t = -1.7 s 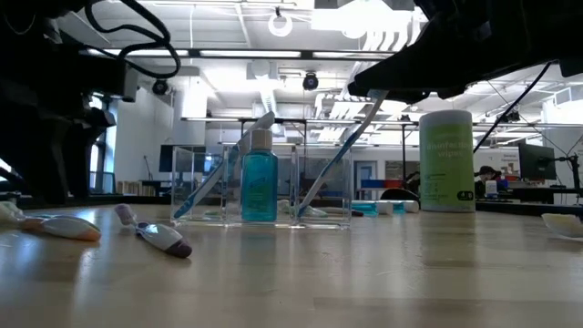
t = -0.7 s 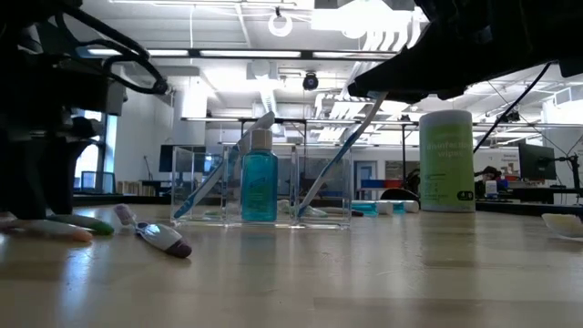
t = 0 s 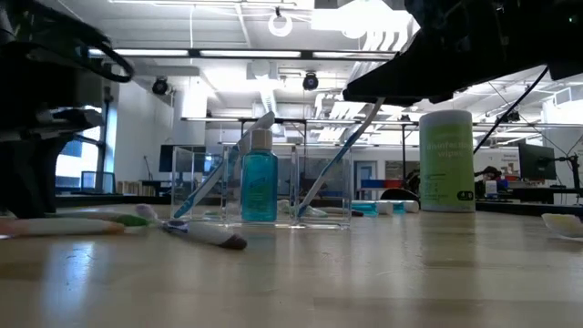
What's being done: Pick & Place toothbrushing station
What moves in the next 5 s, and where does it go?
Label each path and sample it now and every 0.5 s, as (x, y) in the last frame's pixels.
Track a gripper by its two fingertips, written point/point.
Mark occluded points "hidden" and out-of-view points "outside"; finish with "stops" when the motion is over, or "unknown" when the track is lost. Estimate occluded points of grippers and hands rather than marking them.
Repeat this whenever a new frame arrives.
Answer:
green and white toothbrush: (80, 219) (98, 62) (170, 10) hidden hidden hidden hidden hidden (291, 20) (298, 49) (309, 98)
robot's left gripper: (45, 227)/(43, 227) (99, 73)/(98, 73) outside outside outside outside outside outside outside/(262, 4) (225, 39)/(212, 66) (196, 72)/(187, 94)
robot's right gripper: (350, 89)/(345, 95) (363, 50)/(354, 62) outside outside/(319, 7) outside/(291, 3) outside/(269, 6) outside/(268, 3) outside outside outside (307, 49)/(308, 49)

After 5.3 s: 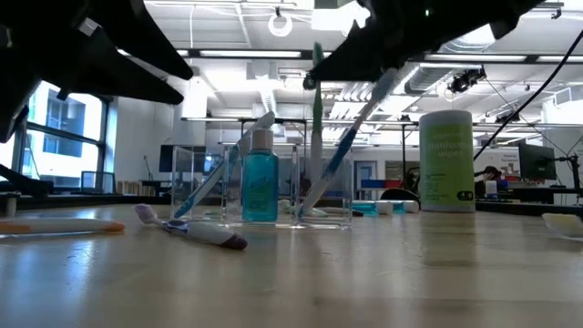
green and white toothbrush: (316, 128) (310, 138) (306, 149) (308, 164) stops
blue and white toothbrush: (346, 143) (329, 140) (315, 137) stops
blue and white toothbrush: hidden hidden hidden hidden hidden hidden hidden hidden hidden (333, 36) (341, 77)
robot's left gripper: (193, 74)/(185, 95) (194, 73)/(187, 94) (192, 73)/(185, 94) (175, 69)/(167, 88) (150, 140)/(131, 156) (153, 147)/(133, 161) (149, 149)/(130, 163) (167, 149)/(150, 163) stops
robot's right gripper: (312, 76)/(313, 77) (306, 95)/(308, 97) (315, 45)/(320, 59) (472, 23)/(454, 60) outside outside outside outside (387, 15)/(386, 15) outside (333, 12)/(333, 12)

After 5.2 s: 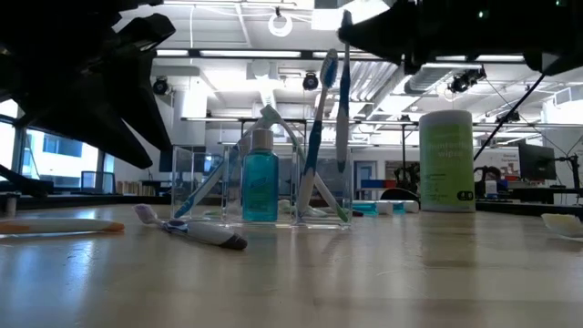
blue and white toothbrush: (344, 93) (339, 126) (336, 139) (317, 156) (313, 159) stops
small blue mouthwash bottle: (369, 208) (369, 208) (369, 208) (369, 208) (369, 208) (369, 208) (369, 208) (369, 207) (370, 207) (363, 116) hidden
robot's left gripper: (170, 147)/(154, 162) (174, 149)/(157, 164) (166, 151)/(145, 165) (160, 151)/(140, 166) (178, 147)/(162, 161) (176, 151)/(160, 166) (177, 151)/(161, 166) (178, 153)/(161, 167) (177, 154)/(161, 169) (177, 153)/(161, 168) (168, 149)/(152, 163)
robot's right gripper: (341, 33)/(341, 34) (332, 66)/(332, 67) (331, 76)/(333, 84) (344, 51)/(352, 66) (378, 123)/(392, 131) (379, 181)/(395, 184) (377, 198)/(394, 199) (376, 213)/(392, 212) (381, 209)/(386, 207) (381, 122)/(384, 119) outside

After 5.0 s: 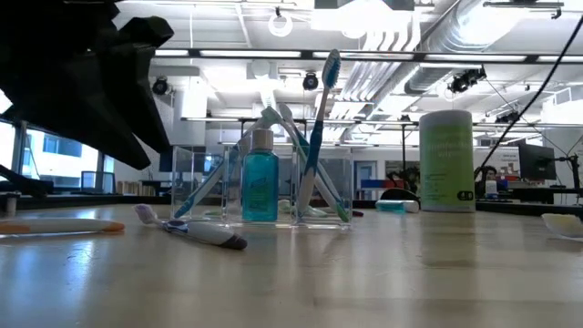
robot's left gripper: (168, 149)/(152, 163) (143, 60)/(124, 64) outside outside outside outside outside (294, 13)/outside (296, 10)/outside (298, 2)/outside outside
robot's right gripper: outside outside outside outside outside outside outside outside outside outside (356, 35)/(359, 22)

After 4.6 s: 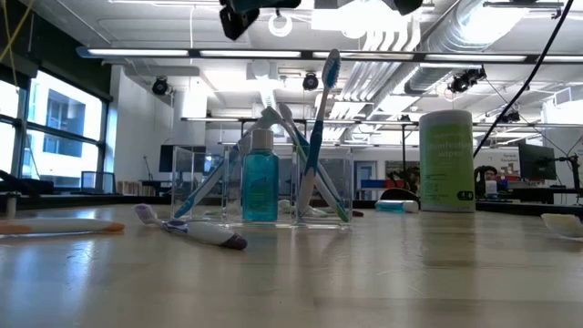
small blue mouthwash bottle: (271, 0) hidden hidden (192, 0) (200, 0) (194, 0) (197, 0) (201, 2) (209, 5) stops
robot's left gripper: (298, 0)/outside outside outside outside outside outside outside outside outside stops
robot's right gripper: outside (367, 42)/(370, 30) (387, 53)/(391, 43) (374, 32)/(380, 26) outside outside outside outside outside outside outside

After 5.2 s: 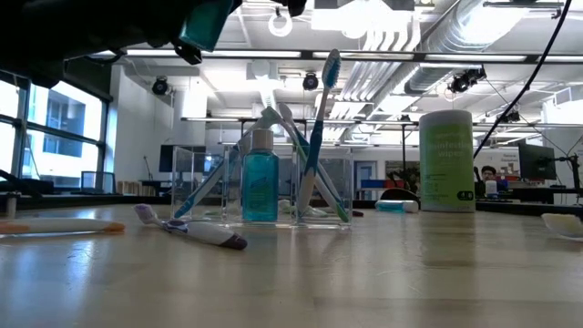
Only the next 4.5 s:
small blue mouthwash bottle: (212, 9) (265, 55) (275, 88) (271, 127) (280, 175) stops
robot's left gripper: outside outside (236, 13)/outside (236, 16)/outside (236, 22)/outside (210, 36)/(187, 4) (91, 69)/(30, 33) outside outside outside
robot's right gripper: outside (260, 21)/(263, 26) (276, 68)/(281, 71) (266, 105)/(271, 107) (261, 113)/(273, 117) (292, 34)/(297, 50) (381, 29)/(372, 52) (386, 51)/(376, 72) (385, 44)/(375, 67) (387, 42)/(376, 65)

